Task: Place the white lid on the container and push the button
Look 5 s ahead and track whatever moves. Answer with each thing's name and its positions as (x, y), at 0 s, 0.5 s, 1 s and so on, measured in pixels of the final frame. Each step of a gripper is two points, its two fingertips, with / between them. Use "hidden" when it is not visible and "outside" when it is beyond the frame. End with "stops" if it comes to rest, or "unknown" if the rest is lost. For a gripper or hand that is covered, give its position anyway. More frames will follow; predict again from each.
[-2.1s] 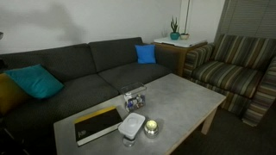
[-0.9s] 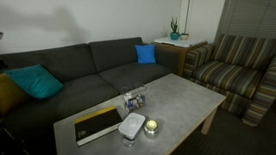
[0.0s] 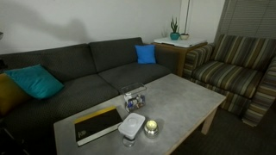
gripper: outside outside (97, 5)/(68, 22) (105, 47)/(77, 58) (101, 49)/(75, 56) (108, 79)/(89, 77) (113, 83)/(94, 80) (124, 86)/(109, 82) (129, 96)/(115, 91) (130, 96)/(116, 90) (133, 96)/(119, 91)

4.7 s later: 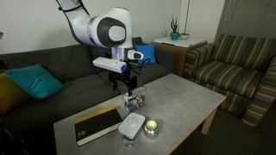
gripper: (130, 95)/(117, 90) (136, 99)/(122, 94) (141, 109)/(128, 103) (144, 121)/(131, 115) (144, 120)/(131, 115) (145, 120)/(132, 115) (144, 122)/(131, 117) (143, 123)/(130, 118) (140, 123)/(127, 118) (140, 123)/(128, 119) (139, 124)/(131, 122)

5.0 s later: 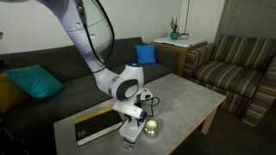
white rectangular lid: (133, 128) (134, 124) (141, 112) (141, 100) (135, 91) (131, 87) (128, 85) (127, 83) (131, 82) (133, 85) (134, 88)
gripper: (139, 124)/(131, 122) (140, 122)/(133, 119) (147, 109)/(140, 106) (147, 96)/(140, 94) (142, 88)/(136, 86) (132, 81)/(126, 77) (131, 80)/(126, 76) (133, 81)/(128, 78) (136, 79)/(132, 75) (137, 84)/(133, 80) (138, 87)/(134, 83)

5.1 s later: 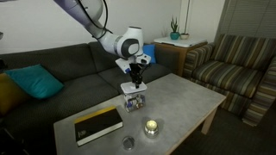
gripper: (138, 87)/(135, 84) (139, 89)/(135, 85) (139, 89)/(135, 85) (143, 89)/(136, 83) (146, 85)/(139, 80) (143, 83)/(136, 78) (139, 84)/(136, 82) (136, 86)/(136, 86) (136, 87)/(136, 87) (136, 89)/(136, 89) (138, 90)/(138, 90)

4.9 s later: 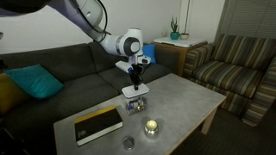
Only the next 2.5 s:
gripper: (137, 90)/(137, 90) (139, 89)/(139, 89) (139, 83)/(139, 83) (140, 81)/(138, 80) (142, 81)/(135, 78) (142, 81)/(133, 77)

